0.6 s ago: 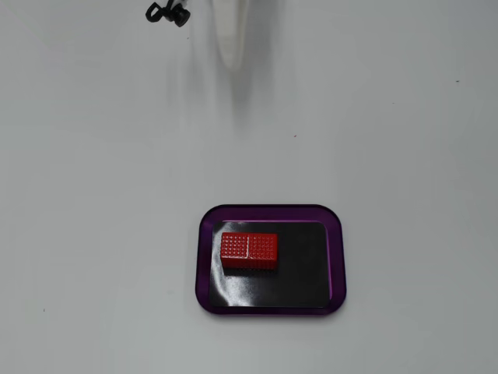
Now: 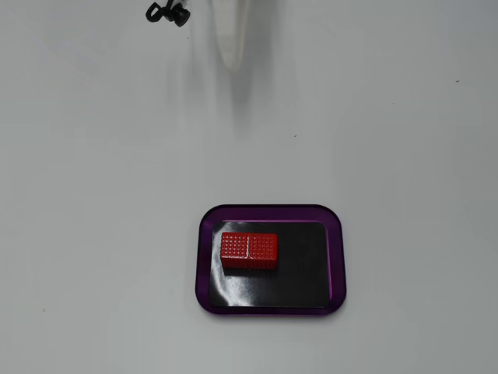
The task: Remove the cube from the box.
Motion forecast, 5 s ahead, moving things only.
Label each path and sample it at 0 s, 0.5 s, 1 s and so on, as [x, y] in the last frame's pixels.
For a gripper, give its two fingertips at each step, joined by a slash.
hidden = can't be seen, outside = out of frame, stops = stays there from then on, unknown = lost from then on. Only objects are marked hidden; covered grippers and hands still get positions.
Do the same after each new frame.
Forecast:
red block: [249, 250] [249, 250] [249, 250] [249, 250] [249, 250] [249, 249] [250, 247] [250, 245] [248, 227] [243, 164] [254, 121]
white robot gripper: [230, 67]/[234, 70] [220, 82]/[226, 84] [212, 118]/[220, 114] [215, 240]/[224, 205] [246, 271]/[245, 230] [253, 271]/[250, 233] [252, 268]/[250, 235] [251, 266]/[250, 238] [249, 247]/[248, 224] [244, 183]/[243, 162] [254, 133]/[253, 118]

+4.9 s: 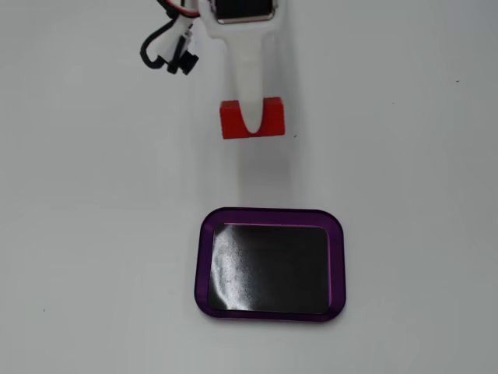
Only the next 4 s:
red block: [252, 118] [259, 134] [267, 150] [272, 164] stops
white robot gripper: [253, 132]/[252, 117] [258, 133]/[258, 125] [263, 134]/[263, 132] [266, 124]/[267, 129] [263, 74]/[265, 79] [261, 46]/[264, 51] [263, 49]/[266, 54] [264, 52]/[268, 57] [265, 52]/[268, 58]

